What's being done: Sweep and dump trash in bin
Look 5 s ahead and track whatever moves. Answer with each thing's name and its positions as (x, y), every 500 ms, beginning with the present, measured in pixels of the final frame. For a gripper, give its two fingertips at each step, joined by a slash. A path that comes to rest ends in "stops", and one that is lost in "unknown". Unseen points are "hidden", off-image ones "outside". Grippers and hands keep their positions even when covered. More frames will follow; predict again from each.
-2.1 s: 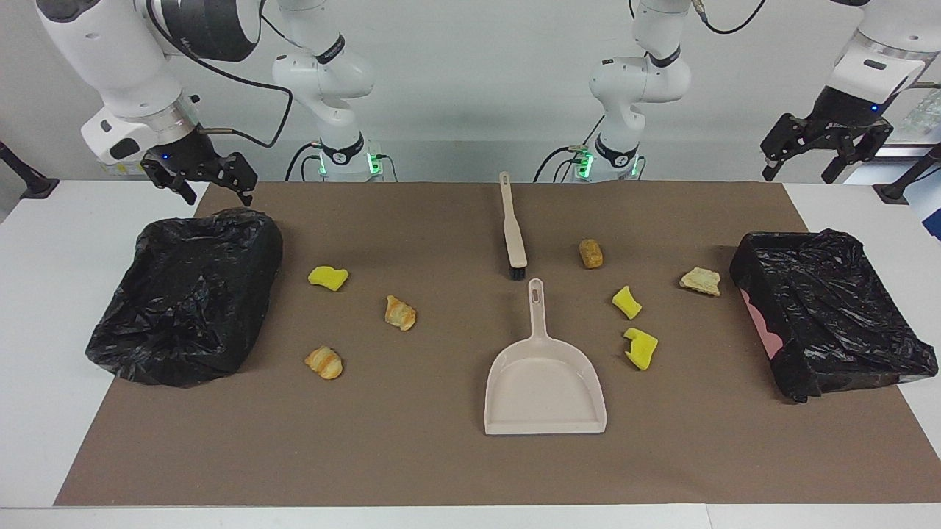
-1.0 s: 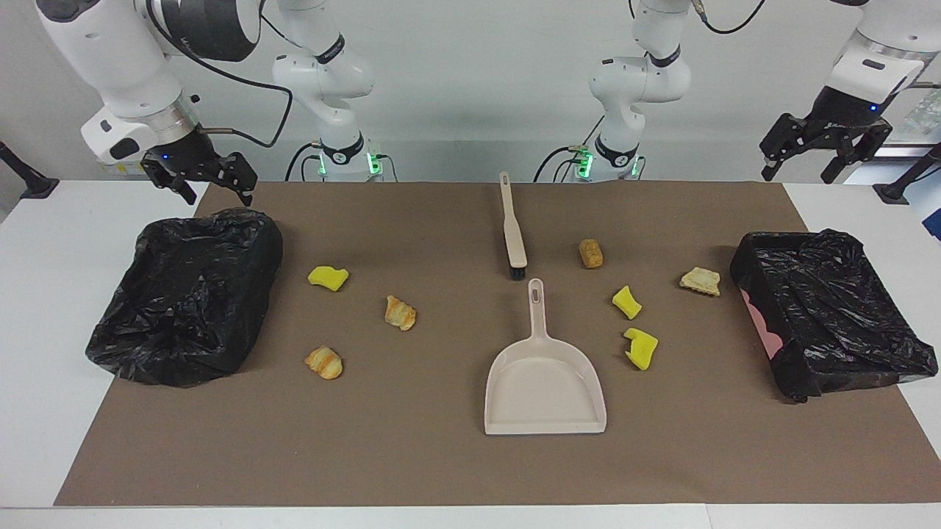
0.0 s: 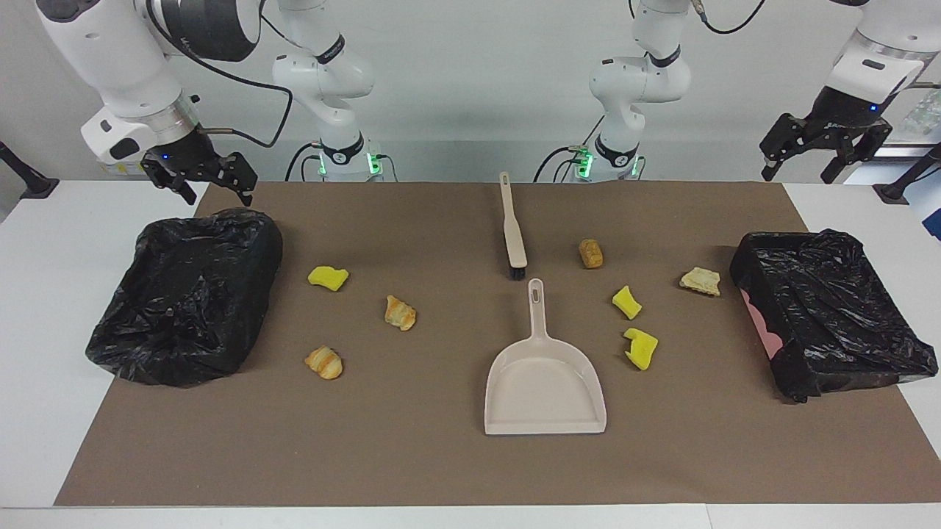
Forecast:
beige hand brush with black bristles: (513, 229) (513, 229) (513, 229) (513, 229) (513, 229) (513, 229) (513, 229) hidden hidden (629, 219) (708, 245)
robot's left gripper: (770, 177)/(825, 179) (763, 177)/(818, 179) (701, 180)/(755, 185) (567, 208)/(612, 212) (509, 220)/(547, 223) (501, 214)/(536, 217) (491, 198)/(517, 200) (510, 194)/(519, 194) (554, 179)/(564, 178) (620, 192)/(629, 187) (683, 223)/(692, 217)
robot's right gripper: (195, 201)/(247, 203) (195, 201)/(247, 203) (199, 198)/(251, 198) (218, 197)/(270, 195) (298, 223)/(349, 217) (388, 258)/(434, 252) (445, 278)/(489, 275) (500, 297)/(544, 297) (512, 304)/(553, 304) (510, 306)/(551, 307) (522, 317)/(537, 317)

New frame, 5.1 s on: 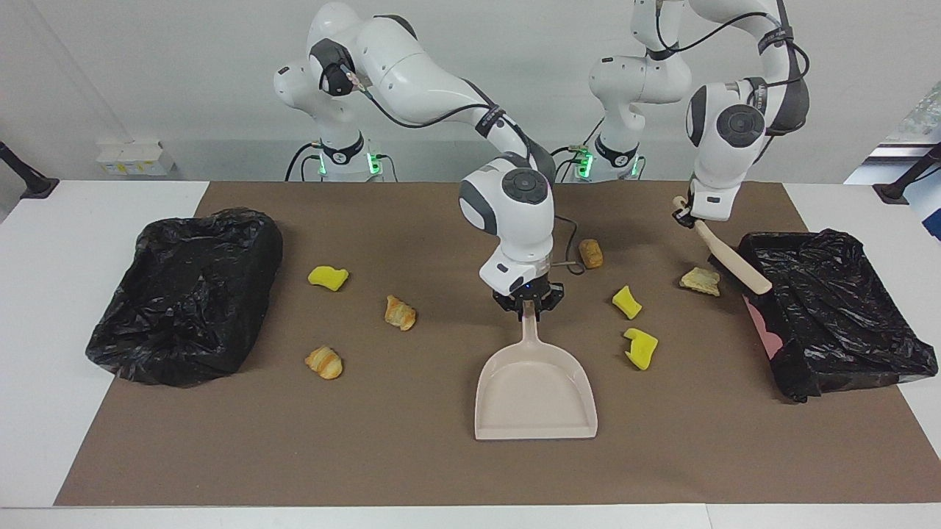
beige dustpan: (535, 384) (538, 384) (522, 367) (498, 337) (491, 320) (491, 311) (496, 306) (498, 304) (497, 303) (492, 299) (493, 290)
beige hand brush with black bristles: (726, 251) (731, 254) (671, 275) (656, 279) (664, 272) (648, 273) (612, 281) (582, 283) (561, 271) (577, 248) (603, 232)
small yellow sponge piece: (626, 303) (626, 303) (626, 303) (616, 303) (615, 303) (597, 300) (566, 294) (536, 287) (506, 278) (499, 274) (496, 266)
pale pastry piece: (700, 281) (700, 281) (659, 289) (632, 295) (629, 295) (613, 296) (585, 296) (561, 297) (533, 296) (509, 293) (509, 283)
robot's left gripper: (690, 226)/(699, 220) (687, 230)/(697, 225) (646, 240)/(656, 237) (631, 242)/(641, 241) (652, 235)/(663, 233) (638, 232)/(648, 231) (595, 246)/(605, 245) (554, 243)/(564, 244) (533, 237)/(543, 239) (556, 210)/(566, 207) (570, 196)/(578, 190)
robot's right gripper: (521, 319)/(536, 319) (509, 315)/(523, 312) (472, 309)/(485, 302) (435, 301)/(443, 289) (421, 303)/(424, 290) (429, 303)/(432, 291) (433, 302)/(434, 290) (437, 300)/(438, 288) (437, 300)/(438, 288) (432, 294)/(433, 282) (432, 288)/(433, 276)

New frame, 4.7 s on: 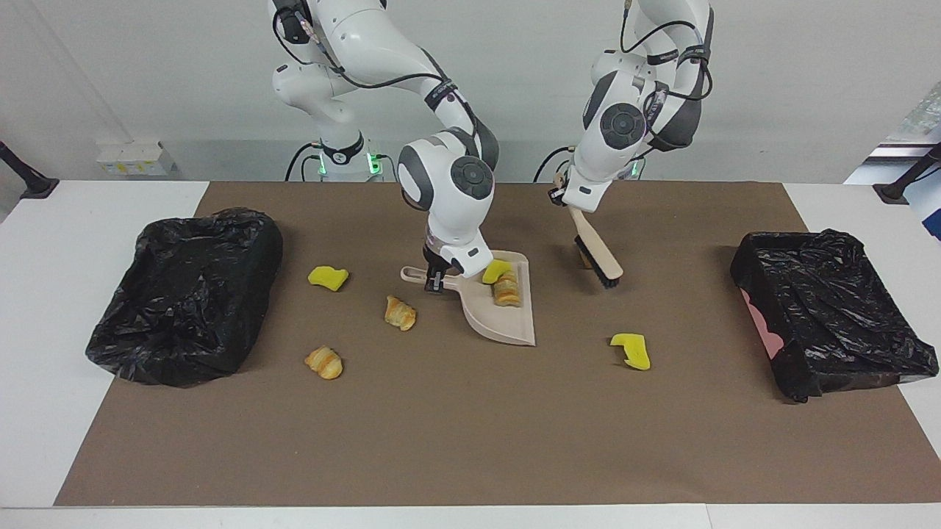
beige dustpan: (490, 295) (495, 287) (492, 281) (492, 283) (490, 285) (485, 293) (482, 296) (482, 298) (482, 300) (480, 302) (472, 306)
beige hand brush with black bristles: (591, 241) (609, 227) (598, 235) (564, 253) (541, 268) (559, 282) (662, 320) (664, 316) (605, 300) (545, 279) (534, 270)
small yellow sponge piece: (496, 270) (497, 263) (494, 259) (493, 260) (493, 261) (492, 268) (491, 269) (492, 272) (493, 272) (484, 274) (475, 278)
notched yellow sponge piece: (632, 350) (632, 350) (632, 350) (632, 350) (632, 350) (632, 350) (632, 350) (632, 350) (573, 322) (517, 303) (502, 303)
pale pastry piece: (506, 289) (510, 280) (506, 274) (503, 275) (501, 278) (495, 287) (494, 290) (495, 292) (496, 292) (479, 295) (468, 298)
brown bread roll: (591, 253) (591, 253) (579, 260) (547, 280) (523, 296) (511, 310) (509, 313) (507, 316) (507, 317) (493, 317) (481, 322)
robot's left gripper: (563, 204)/(573, 200) (572, 192)/(580, 186) (568, 205)/(575, 199) (548, 236)/(555, 231) (509, 228)/(518, 228) (551, 245)/(561, 245) (654, 279)/(665, 280) (671, 278)/(682, 281) (604, 257)/(614, 261) (541, 236)/(551, 240) (546, 232)/(556, 233)

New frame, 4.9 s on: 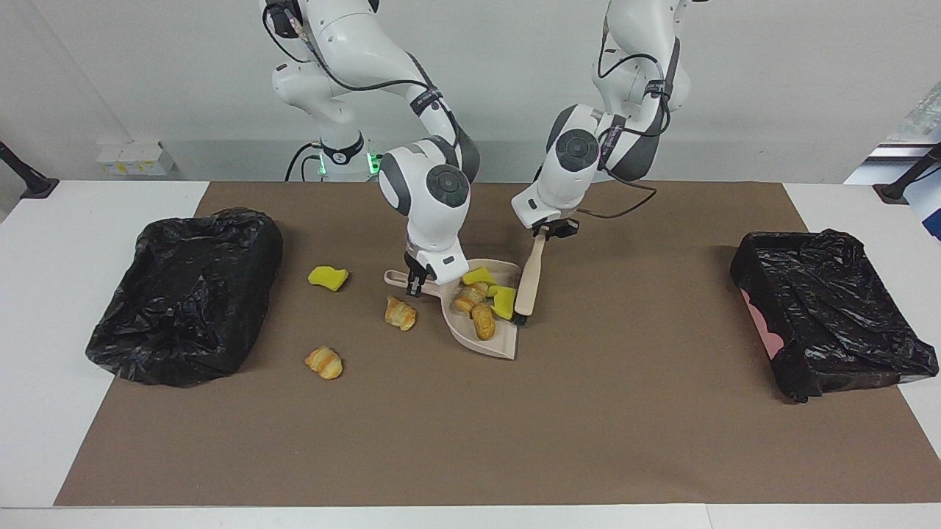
beige dustpan: (473, 304) (466, 311) (438, 310) (389, 304) (314, 299) (211, 289) (150, 254) (124, 237) (112, 217) (106, 211) (205, 233)
beige hand brush with black bristles: (531, 273) (546, 258) (543, 235) (532, 216) stops
small yellow sponge piece: (476, 276) (470, 282) (444, 279) (398, 270) (327, 264) (227, 255) (172, 224) (164, 218) (186, 223) (176, 224) (175, 225)
notched yellow sponge piece: (503, 301) (497, 307) (470, 306) (422, 300) (348, 298) (246, 292) (189, 260) (178, 253) (196, 255) stops
pale pastry piece: (469, 297) (463, 304) (435, 303) (387, 295) (313, 288) (211, 277) (152, 245) (147, 238) (178, 246) stops
brown bread roll: (482, 320) (476, 328) (447, 330) (393, 325) (316, 319) (212, 308) (152, 275) (147, 270) (189, 275) stops
robot's left gripper: (543, 234)/(553, 236) (550, 218)/(560, 219) (524, 201)/(534, 200) (517, 180)/(526, 179) (517, 182)/(526, 181) (505, 190)/(535, 188) (531, 226)/(570, 226) (609, 214)/(656, 220) (708, 195)/(762, 200) (728, 184)/(785, 191) (743, 182)/(799, 188)
robot's right gripper: (412, 296)/(415, 284) (410, 310)/(414, 298) (370, 307)/(374, 293) (314, 291)/(320, 277) (218, 280)/(226, 266) (125, 262)/(136, 248) (39, 215)/(50, 201) (44, 203)/(52, 190) (12, 179)/(21, 166) (21, 180)/(29, 166) (138, 218)/(145, 205)

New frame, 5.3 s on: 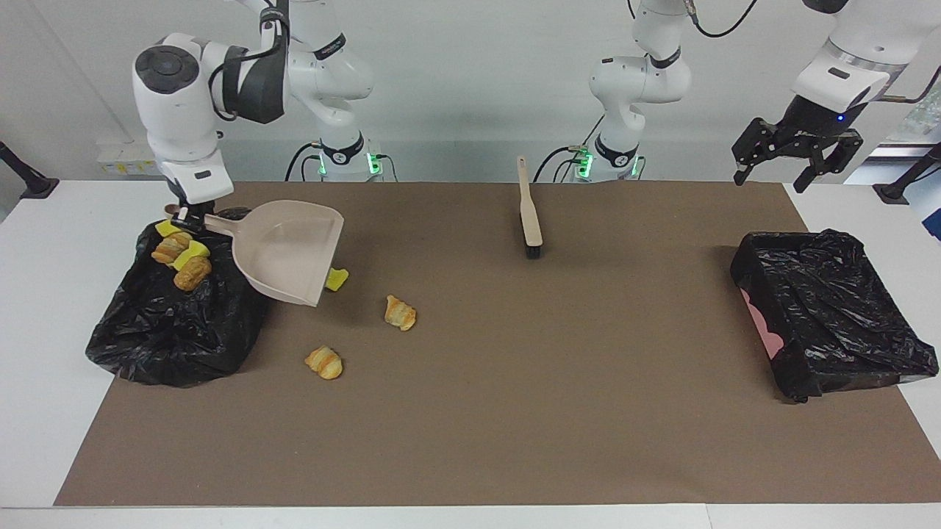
beige dustpan: (281, 250) (354, 291) (415, 307) (473, 325) (521, 345) (526, 350) stops
robot's left gripper: (742, 182)/(797, 188) (742, 182)/(797, 188) (742, 182)/(797, 188) (742, 182)/(797, 188) (742, 182)/(797, 188) (741, 181)/(797, 187) (720, 189)/(776, 198) (601, 243)/(652, 251) (506, 293)/(550, 296) (496, 292)/(535, 294) (504, 294)/(525, 295)
robot's right gripper: (198, 232)/(205, 220) (287, 255)/(297, 244) (370, 255)/(383, 249) (445, 261)/(459, 259) (503, 286)/(516, 284) (479, 289)/(517, 287) (487, 245)/(526, 243) (501, 205)/(535, 201) (504, 189)/(533, 186) (506, 189)/(532, 186) (520, 189)/(529, 189)

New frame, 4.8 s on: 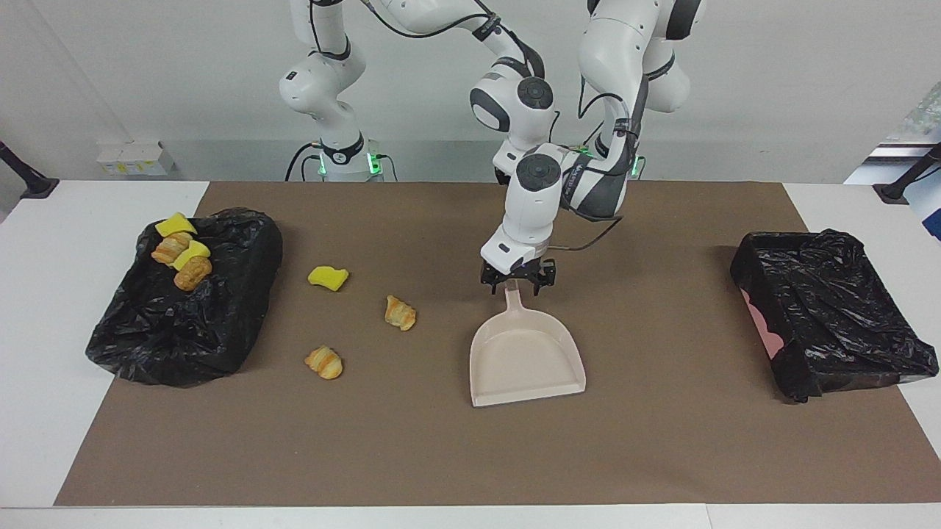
beige dustpan: (526, 350) (528, 354) (537, 363) (547, 360) (554, 359) (538, 336) (526, 319) (522, 314) (527, 317) (529, 320) (535, 324)
beige hand brush with black bristles: hidden hidden (493, 226) (407, 237) (346, 245) (330, 250) (373, 267) (456, 276) (480, 277) (403, 297) (317, 317)
yellow sponge piece: (328, 278) (328, 278) (328, 278) (328, 278) (328, 278) (332, 278) (390, 286) (478, 293) (515, 294) (515, 296) (522, 300)
striped croissant piece: (400, 313) (400, 313) (400, 313) (400, 313) (400, 313) (400, 313) (423, 318) (475, 329) (511, 339) (515, 343) (524, 347)
robot's left gripper: (497, 292)/(530, 293) (518, 300)/(531, 300) (550, 302)/(564, 305) (584, 306)/(597, 312) (593, 304)/(601, 315) (574, 291)/(579, 302) (568, 287)/(573, 298) (571, 287)/(576, 298) (576, 289)/(581, 300) (577, 289)/(583, 299) (585, 291)/(591, 301)
robot's right gripper: (517, 190)/(527, 189) (513, 191)/(522, 191) (479, 203)/(488, 205) (401, 206)/(411, 211) (341, 206)/(349, 212) (345, 226)/(353, 231) (389, 245)/(399, 247) (456, 245)/(466, 244) (474, 244)/(485, 242) (404, 256)/(415, 256) (311, 276)/(324, 277)

